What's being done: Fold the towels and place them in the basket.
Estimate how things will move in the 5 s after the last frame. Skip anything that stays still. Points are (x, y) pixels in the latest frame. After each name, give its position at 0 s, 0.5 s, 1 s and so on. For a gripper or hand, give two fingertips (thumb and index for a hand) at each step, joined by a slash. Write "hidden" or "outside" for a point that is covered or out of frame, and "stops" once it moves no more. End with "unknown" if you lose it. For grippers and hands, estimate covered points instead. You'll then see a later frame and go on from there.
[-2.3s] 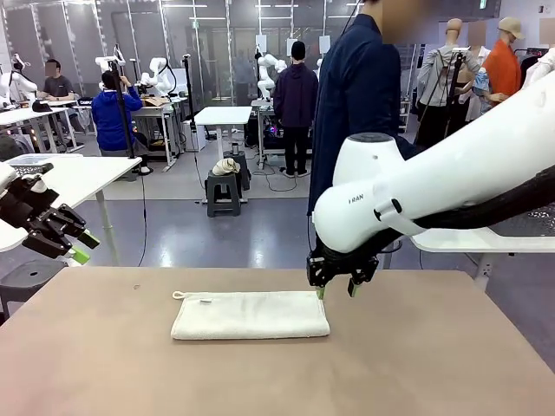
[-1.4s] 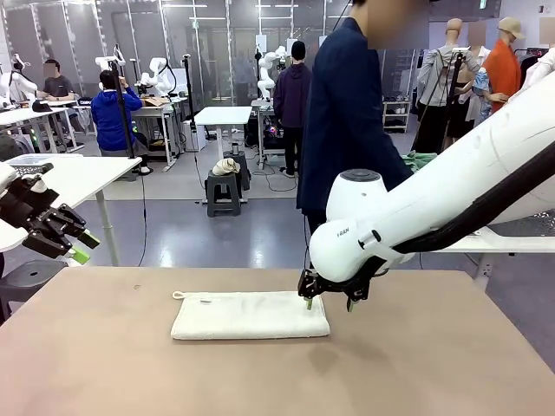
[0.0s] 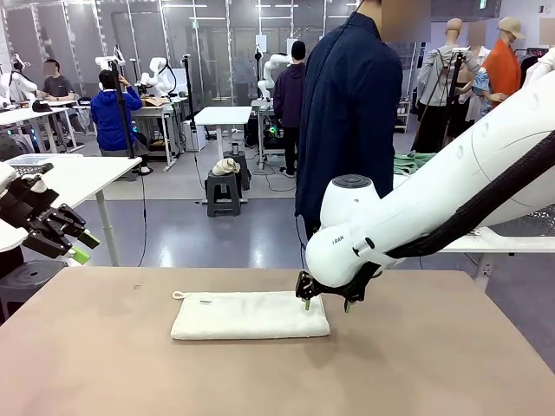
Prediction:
white towel: (251, 315) (251, 315) (251, 315) (251, 315) (251, 315) (252, 315) (261, 315) (275, 315) (285, 315) (278, 311) (263, 307)
hand on the left: outside outside outside outside (388, 173)/(382, 185) (396, 164)/(392, 174) (409, 156)/(404, 166) (416, 156)/(411, 169) (407, 171)/(402, 185) outside (436, 97)/(440, 102)
hand on the right: outside outside outside (389, 150)/(398, 149) (401, 129)/(408, 125) (399, 133)/(405, 133) (398, 143)/(404, 145) (399, 146)/(407, 148) (389, 152)/(397, 153) (396, 137)/(401, 136) (429, 92)/(435, 87)
robot's right gripper: (345, 311)/(308, 308) (342, 313)/(306, 310) (340, 317)/(304, 313) (336, 319)/(306, 316) (327, 319)/(311, 318) (316, 317)/(315, 317) (317, 317)/(315, 317) (341, 314)/(340, 313) (349, 313)/(347, 313) (337, 285)/(336, 285) (285, 274)/(283, 274)

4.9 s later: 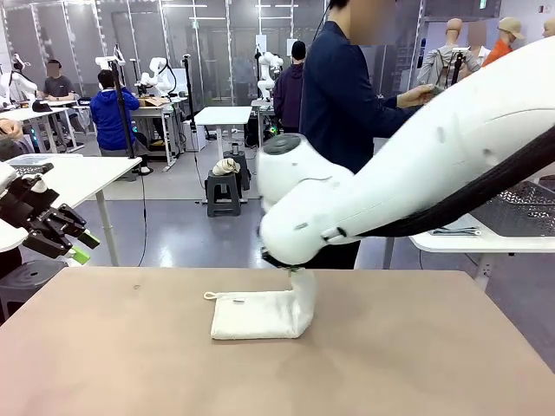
white towel: (265, 308) (255, 307) (249, 310) stops
hand on the left: (436, 97)/(440, 102) outside outside outside outside outside outside outside outside (359, 236)/(351, 241) outside
robot's right gripper: (296, 274)/(294, 274) (251, 287)/(249, 287) (227, 301)/(225, 301) (231, 306)/(217, 305) (238, 294)/(209, 292) (271, 274)/(234, 267) (309, 287)/(273, 278) (310, 287)/(274, 279) (310, 287)/(274, 279) (309, 288)/(273, 280) (299, 303)/(264, 295)

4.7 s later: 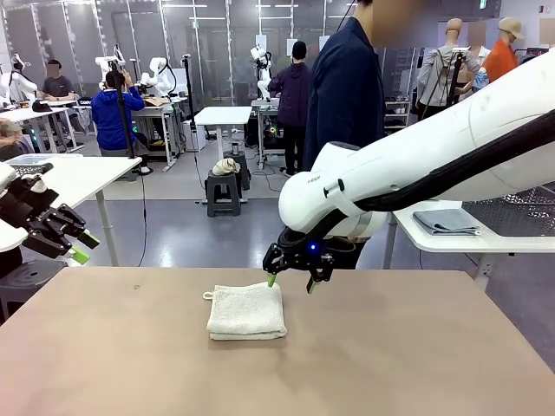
white towel: (247, 311) (247, 311) (247, 311) (247, 311) (248, 311) (250, 312) (263, 310) (319, 302) (384, 294) (412, 292) (434, 292)
hand on the left: outside outside outside outside outside outside outside (467, 218)/(472, 225) outside outside (370, 239)/(378, 244)
robot's right gripper: (306, 292)/(270, 285) (297, 309)/(262, 302) (296, 314)/(262, 306) (288, 315)/(259, 308) (282, 314)/(264, 310) (272, 313)/(270, 312) (281, 311)/(279, 310) (340, 291)/(337, 290) (409, 285)/(406, 285) (448, 280)/(445, 280) (459, 281)/(440, 281)

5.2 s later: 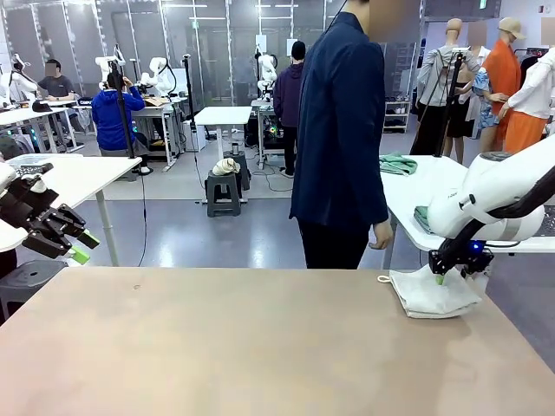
light blue towel: hidden hidden hidden hidden hidden hidden (308, 214) (256, 230) (256, 246) (253, 278) (249, 314)
hand on the left: (370, 245)/(379, 249) (360, 250)/(369, 253) (347, 232)/(356, 235) outside outside outside (308, 198)/(302, 206) (240, 206)/(234, 218) (219, 216)/(218, 227) (208, 237)/(206, 251) (200, 261)/(195, 279)
hand on the right: outside outside (364, 154)/(371, 154) outside outside outside (324, 174)/(328, 179) (274, 192)/(277, 198) (286, 213)/(289, 220) (295, 239)/(299, 247) (303, 265)/(308, 274)
robot's right gripper: (463, 281)/(437, 281) (472, 260)/(437, 262) (458, 227)/(417, 227) (382, 240)/(335, 231) (374, 255)/(327, 247) (374, 252)/(328, 243) (374, 252)/(328, 243) (391, 237)/(345, 228) (429, 222)/(384, 213) (461, 210)/(416, 201) (463, 209)/(418, 201)

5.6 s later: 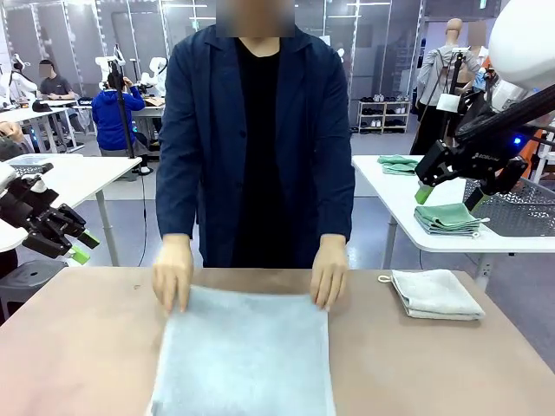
light blue towel: (245, 357) (245, 351) (245, 344) stops
hand on the left: (190, 290)/(183, 312) (196, 282)/(191, 304) (203, 273)/(198, 296) (232, 249)/(231, 271) (278, 233)/(274, 248) (297, 231)/(292, 244) outside outside outside outside outside
hand on the right: (313, 296)/(319, 308) (312, 289)/(319, 300) (311, 281)/(319, 293) (315, 257)/(327, 267) (312, 223)/(318, 229) (313, 213)/(317, 219) outside outside (383, 167)/(391, 167) (386, 166)/(395, 165) (388, 158)/(398, 156)
robot's left gripper: (86, 262)/(96, 247) (86, 262)/(96, 247) (86, 262)/(96, 247) (86, 262)/(96, 247) (93, 259)/(104, 244) (140, 269)/(152, 253) (146, 307)/(159, 290) (137, 329)/(152, 310) (137, 330)/(151, 311) (122, 364)/(140, 335) (124, 397)/(143, 357)
robot's right gripper: (463, 209)/(418, 201) (463, 209)/(418, 201) (463, 209)/(418, 201) (463, 209)/(418, 201) (444, 208)/(401, 204) (339, 232)/(309, 246) (296, 314)/(281, 347) (303, 328)/(296, 365) (303, 328)/(296, 366) (312, 342)/(308, 383) (318, 363)/(321, 407)

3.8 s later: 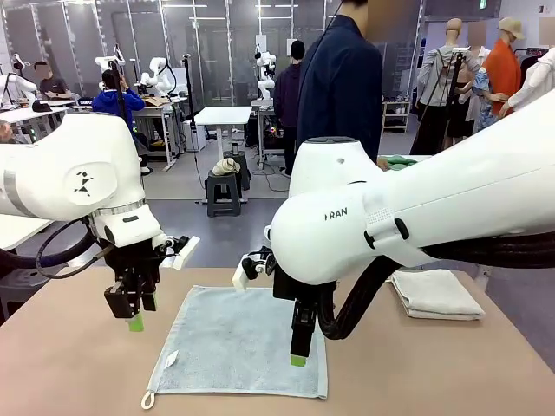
hand on the left: outside outside outside (389, 165)/(383, 179) (406, 175)/(401, 187) (423, 168)/(417, 180) (438, 157)/(433, 170) (462, 115)/(459, 129) (420, 174)/(414, 185) (398, 183)/(393, 194) (425, 174)/(421, 187)
hand on the right: (382, 168)/(389, 167) (385, 166)/(393, 166) (388, 165)/(397, 165) (388, 147)/(399, 146) (390, 135)/(401, 133) (398, 138)/(408, 137) (408, 144)/(417, 145) (421, 109)/(429, 107) outside outside outside
robot's left gripper: (137, 330)/(152, 311) (129, 346)/(145, 323) (120, 388)/(139, 349) (135, 402)/(152, 361) (144, 404)/(160, 363) (146, 406)/(164, 365) (149, 408)/(167, 368) (152, 404)/(165, 374) (156, 396)/(162, 383) (160, 388)/(162, 384) (161, 388)/(162, 384)
robot's right gripper: (303, 328)/(296, 365) (306, 335)/(301, 373) (317, 355)/(317, 397) (318, 372)/(322, 414) (318, 374)/outside (319, 375)/outside (318, 375)/outside (316, 381)/outside (318, 385)/(318, 412) (317, 396)/(317, 399) (317, 395)/(317, 397)

